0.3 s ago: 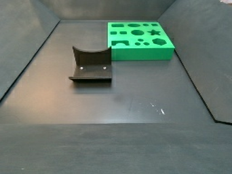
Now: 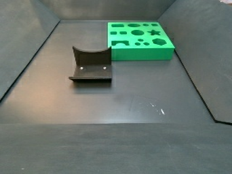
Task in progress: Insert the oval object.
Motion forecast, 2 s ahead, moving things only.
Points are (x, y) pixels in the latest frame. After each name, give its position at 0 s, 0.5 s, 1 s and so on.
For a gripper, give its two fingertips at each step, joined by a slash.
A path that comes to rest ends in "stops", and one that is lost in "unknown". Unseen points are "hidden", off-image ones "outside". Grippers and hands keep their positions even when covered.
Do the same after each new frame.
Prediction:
blue oval peg: hidden hidden (135, 9) (134, 15) (133, 19)
robot gripper: outside outside (128, 4)/(144, 4) (127, 13)/(142, 13) (126, 17)/(141, 18)

